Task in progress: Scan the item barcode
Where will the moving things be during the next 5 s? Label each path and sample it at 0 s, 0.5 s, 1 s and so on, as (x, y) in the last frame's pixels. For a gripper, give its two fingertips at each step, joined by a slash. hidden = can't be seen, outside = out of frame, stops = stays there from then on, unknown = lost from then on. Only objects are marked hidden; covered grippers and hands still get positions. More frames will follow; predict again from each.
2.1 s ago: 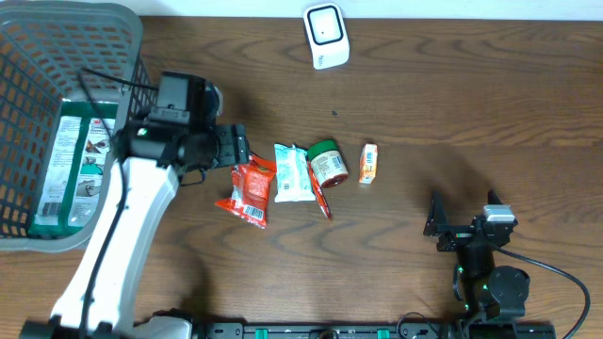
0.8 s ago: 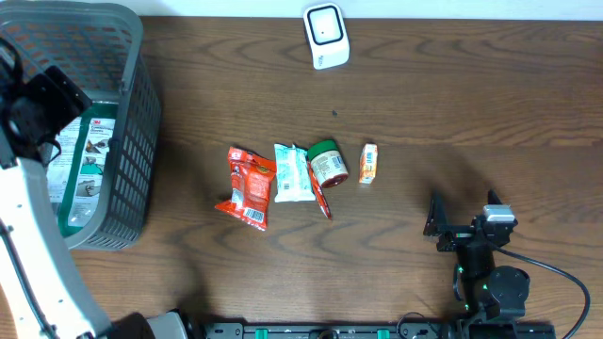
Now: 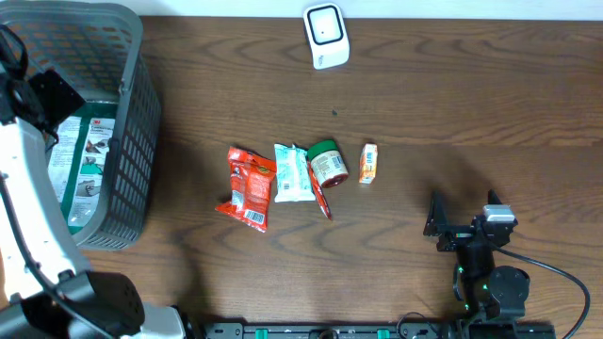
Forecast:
green 3M gloves packet: (74, 169) (74, 169) (74, 169) (74, 169) (75, 169) (76, 169) (82, 169) (91, 169) (99, 170) stops
robot's left gripper: (23, 133)/(63, 101) (31, 143)/(71, 112) (29, 142)/(72, 110) (35, 146)/(78, 116) (56, 159)/(98, 136) (72, 175)/(114, 156) (84, 172)/(108, 161) (95, 168)/(96, 167) (66, 142)/(67, 141) (36, 115)/(37, 114) (39, 143)/(83, 117)

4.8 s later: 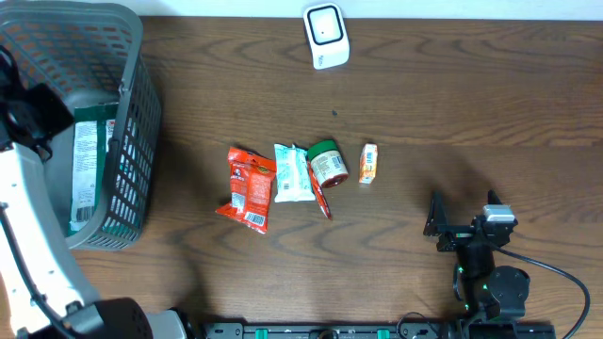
green 3M gloves packet: (103, 171) (103, 171) (100, 170) (94, 167) (69, 137) (71, 108) (159, 123) (247, 152) (271, 165) (264, 171) (264, 171)
robot's left gripper: (31, 125)/(54, 112) (79, 160)/(121, 141) (97, 172)/(136, 156) (104, 164)/(106, 164) (60, 126)/(62, 125) outside (151, 127)/(154, 126) (256, 153)/(258, 153) (270, 163)/(272, 163) (253, 166)/(285, 162) (197, 129)/(234, 117)

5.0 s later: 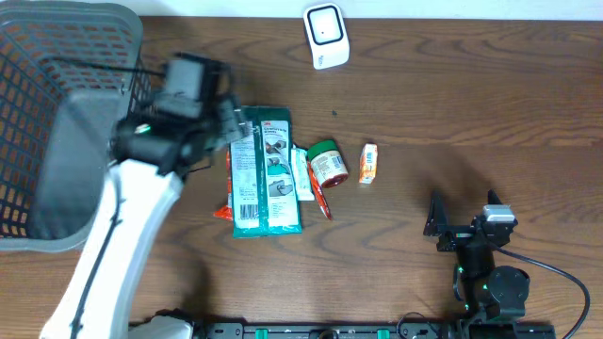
robot's left gripper: (197, 129)/(234, 117) (134, 137)/(183, 117) stops
robot's right gripper: (436, 192)/(486, 191) (436, 192)/(486, 191) (436, 192)/(486, 191) (436, 192)/(486, 191) (429, 192)/(474, 188) (449, 175)/(499, 171) (426, 150)/(463, 159) (363, 162)/(401, 165) (363, 150)/(387, 152) (359, 155)/(377, 156) (361, 157)/(375, 158)

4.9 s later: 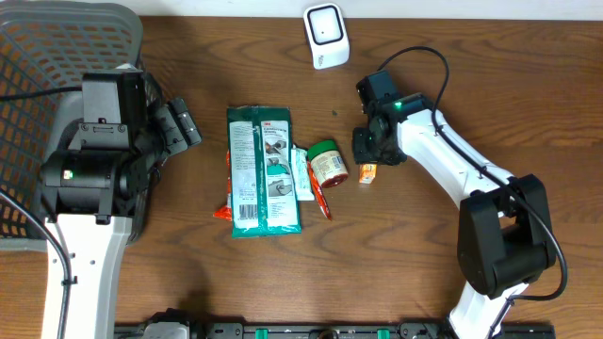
small orange and white pack: (368, 163) (368, 163) (369, 163) (369, 164) (371, 164) (385, 169) (390, 170) (390, 170) (390, 170) (390, 170) hidden
robot's right gripper: (360, 156)/(377, 157) (364, 158)/(374, 158) (366, 162)/(376, 162) (369, 162)/(373, 162) (371, 161)/(374, 161) (392, 167)/(392, 167) (410, 165)/(410, 165) (393, 159)/(408, 161) (372, 166)/(391, 164) (377, 169)/(392, 167) (387, 172)/(387, 172)

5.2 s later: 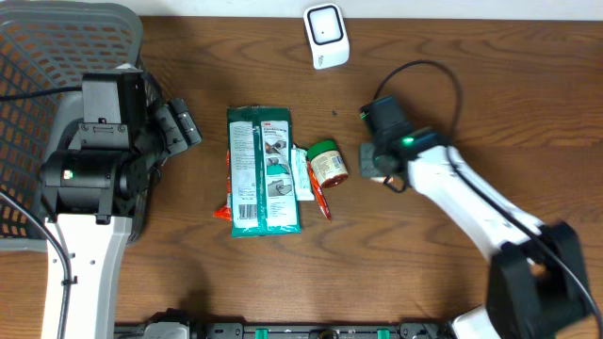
small orange and white pack: (382, 165) (378, 158) (372, 169) (368, 171) (364, 172) hidden hidden hidden (372, 141) (355, 122) (345, 60)
robot's right gripper: (378, 164)/(378, 164) (377, 155)/(377, 155) (375, 161)/(382, 163) (376, 166)/(387, 170) (346, 171)/(362, 167) (355, 174)/(368, 171) (364, 177)/(366, 176) (364, 173)/(364, 173) (372, 145)/(372, 145) (359, 133)/(359, 133) (338, 32)/(338, 32)

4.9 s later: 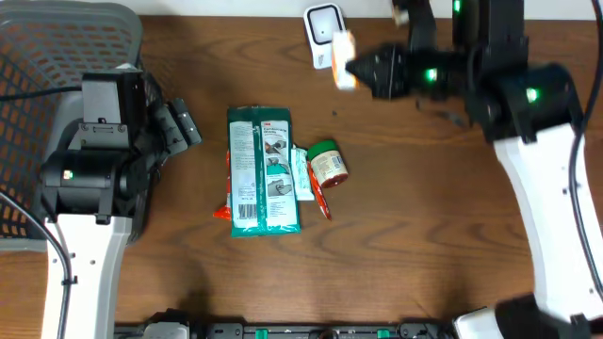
small orange and white pack: (345, 60) hidden (333, 21) (326, 22) (323, 26) (327, 26) (348, 21) (393, 75) (439, 130) (470, 164) (478, 168)
robot's right gripper: (346, 61)/(346, 61) outside (340, 22)/(340, 22) (330, 23)/(330, 23) (328, 28)/(328, 28) (327, 30)/(327, 30) (356, 16)/(356, 16) (428, 91)/(428, 91) (462, 139)/(462, 139) (460, 165)/(460, 165) (454, 171)/(457, 171)

